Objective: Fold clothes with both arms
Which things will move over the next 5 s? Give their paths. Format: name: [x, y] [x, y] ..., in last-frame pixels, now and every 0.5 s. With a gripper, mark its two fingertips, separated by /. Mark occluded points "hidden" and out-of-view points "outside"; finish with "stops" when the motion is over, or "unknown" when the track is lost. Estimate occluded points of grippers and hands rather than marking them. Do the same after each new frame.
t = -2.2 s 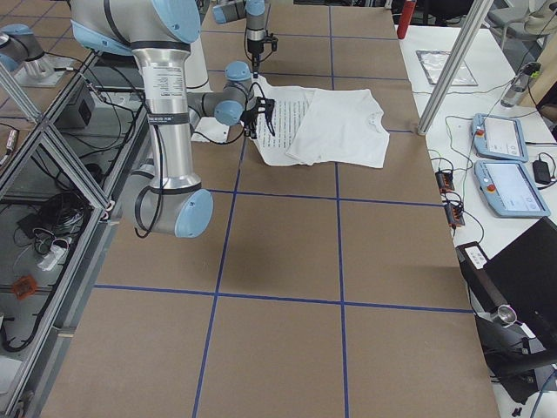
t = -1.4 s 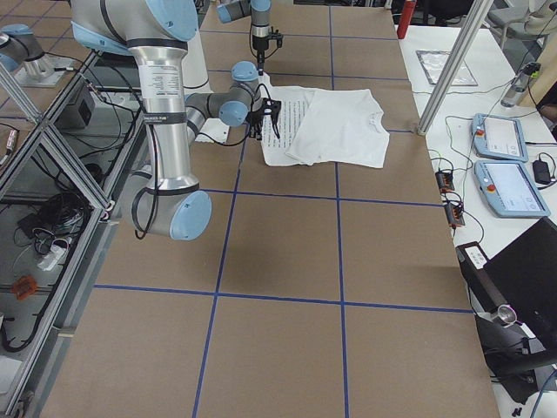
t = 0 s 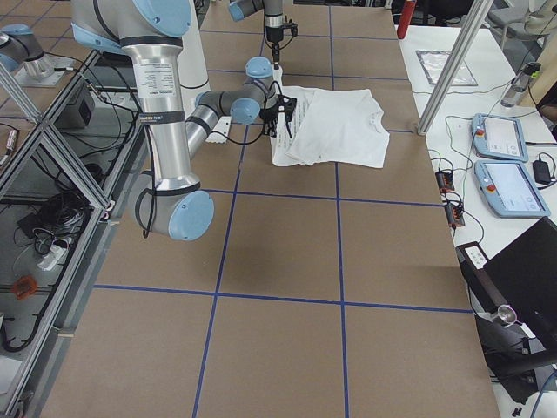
white T-shirt: [329, 125] [335, 123] [341, 122] [344, 123] [347, 123] [349, 124] stops
robot's left gripper: [275, 71]/[276, 71] [296, 63]/[296, 63] [327, 60]/[327, 60] [349, 71]/[349, 71] [359, 76]/[359, 77] [363, 80]/[363, 80] [367, 80]/[367, 81] [369, 80]/[369, 80] [369, 80]/[370, 80] [366, 76]/[372, 82] [366, 73]/[373, 80]
robot's right gripper: [273, 137]/[273, 137] [300, 125]/[300, 126] [336, 126]/[335, 127] [362, 132]/[362, 132] [372, 142]/[371, 142] [373, 149]/[372, 149] [374, 154]/[374, 155] [374, 151]/[374, 152] [373, 146]/[373, 146] [374, 140]/[371, 150] [351, 137]/[348, 154]

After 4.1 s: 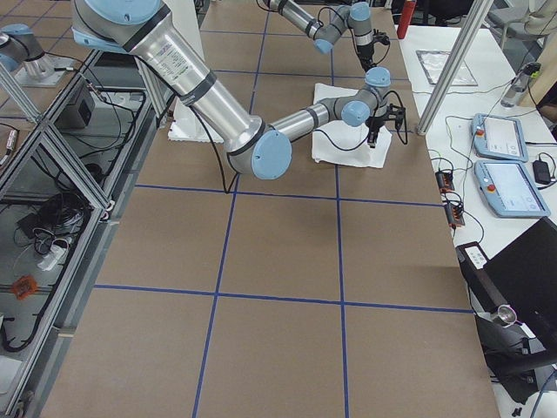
white T-shirt: [352, 125] [352, 125] [352, 125] [352, 125] [351, 126] [348, 129] [346, 132] [332, 138] [303, 148] [273, 157] [262, 161]
robot's left gripper: [369, 80]/[370, 80] [366, 75]/[373, 81] [366, 73]/[373, 80] [366, 73]/[373, 79] [366, 72]/[373, 79] [365, 72]/[372, 79] stops
robot's right gripper: [373, 145]/[372, 146] [373, 138]/[370, 151] [341, 138]/[337, 155] [318, 148]/[314, 164] [315, 152]/[312, 164] [314, 154]/[313, 159] [313, 155]/[313, 156] [293, 167]/[293, 168] [248, 163]/[248, 163] [207, 150]/[207, 150] [213, 134]/[214, 145]

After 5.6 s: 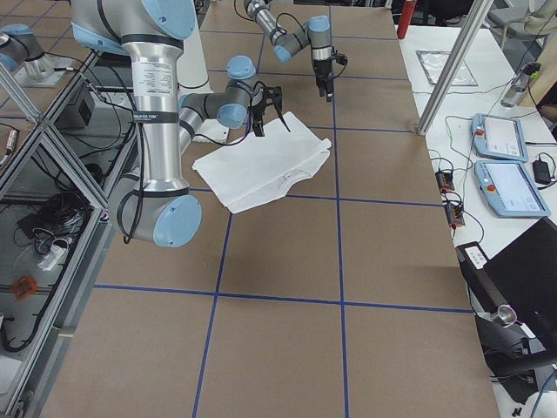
white T-shirt: [261, 162] [261, 162] [261, 162] [261, 162] [267, 158] [278, 152] [295, 141] [308, 134] [317, 132] [326, 130] [329, 130]
robot's left gripper: [328, 95]/[334, 101] [293, 107]/[299, 113] [283, 112]/[289, 119] [284, 115]/[288, 121] [288, 119]/[288, 119] [308, 108]/[308, 108] [328, 98]/[329, 98] [354, 100]/[354, 100] [370, 101]/[370, 101] [372, 96]/[376, 100] [369, 83]/[376, 88]
robot's right gripper: [260, 117]/[260, 137] [273, 111]/[273, 131] [275, 112]/[275, 132] [276, 113]/[276, 133] [277, 116]/[276, 135] [278, 121]/[277, 140] [279, 119]/[278, 138] [280, 119]/[279, 139] [283, 118]/[281, 137] [284, 117]/[283, 136] [288, 116]/[288, 134]

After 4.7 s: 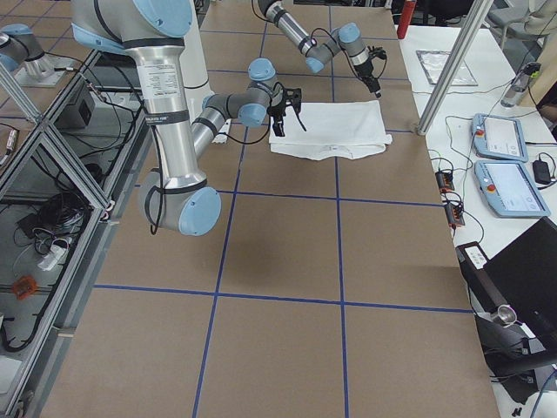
robot's left gripper: [373, 92]/[379, 97] [361, 79]/[368, 83] [341, 68]/[346, 73] [329, 72]/[333, 76] [328, 73]/[332, 78] [328, 73]/[332, 78] [328, 74]/[332, 79] stops
robot's right gripper: [284, 117]/[283, 135] [291, 116]/[291, 133] [293, 122]/[296, 136] [286, 126]/[291, 138] [279, 128]/[285, 139] [275, 130]/[280, 141] [276, 134]/[279, 139] [276, 134]/[278, 138] [277, 136]/[277, 136] [277, 135]/[277, 135] [274, 141]/[274, 141]

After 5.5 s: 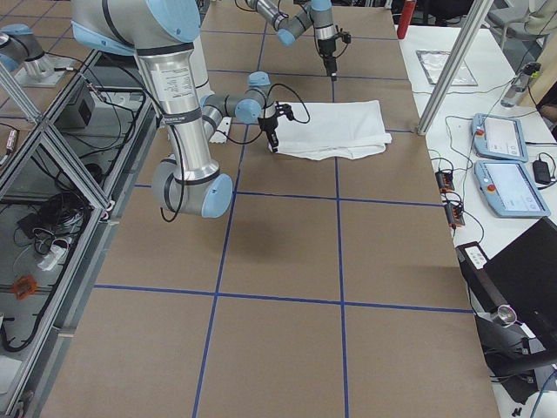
robot's right gripper: [275, 151]/[275, 151] [279, 152]/[280, 154] [282, 141]/[288, 150] [290, 137]/[297, 148] [291, 142]/[298, 152] [289, 144]/[295, 154] [289, 148]/[296, 159] [288, 155]/[294, 166] [289, 152]/[295, 163] [304, 137]/[310, 149] [313, 136]/[320, 148]

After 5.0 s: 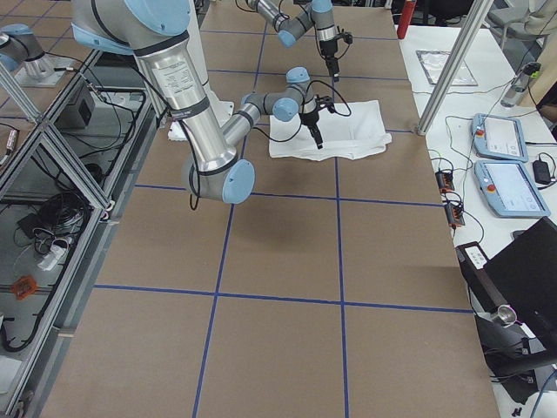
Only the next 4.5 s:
robot's left gripper: [332, 78]/[336, 83] [332, 78]/[336, 83] [333, 78]/[337, 83] [333, 77]/[337, 83] [333, 77]/[337, 83] [333, 77]/[337, 83] [333, 77]/[337, 83] [325, 82]/[329, 88] [293, 95]/[299, 100] [272, 104]/[277, 113]
robot's right gripper: [313, 136]/[319, 148] [318, 143]/[326, 154] [319, 147]/[326, 157] [327, 139]/[334, 149] [330, 141]/[338, 152] [334, 151]/[341, 161] [338, 151]/[345, 164] [329, 137]/[336, 152] [314, 131]/[316, 149] [300, 130]/[300, 149]

